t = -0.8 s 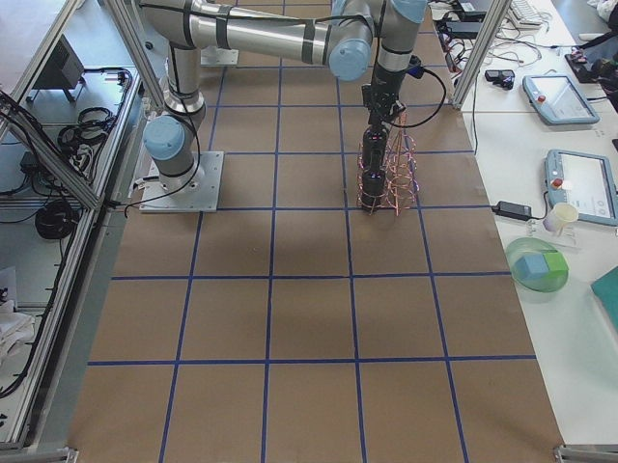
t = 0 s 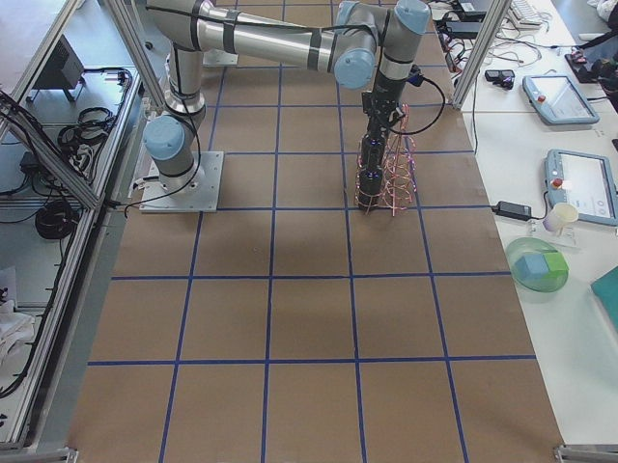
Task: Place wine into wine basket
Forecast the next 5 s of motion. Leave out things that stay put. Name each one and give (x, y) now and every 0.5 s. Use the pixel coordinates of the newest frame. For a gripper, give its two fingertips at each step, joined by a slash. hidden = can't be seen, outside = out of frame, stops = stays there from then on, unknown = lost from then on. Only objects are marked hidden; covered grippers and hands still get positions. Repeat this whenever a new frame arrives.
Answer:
robot's right gripper: (370, 129)/(377, 134) (368, 131)/(376, 137) (367, 134)/(374, 140) (365, 137)/(372, 143) (364, 136)/(373, 143) (358, 121)/(380, 136) (354, 88)/(371, 105) (349, 60)/(354, 80) (337, 40)/(338, 60) (334, 39)/(336, 56) (337, 46)/(340, 64)

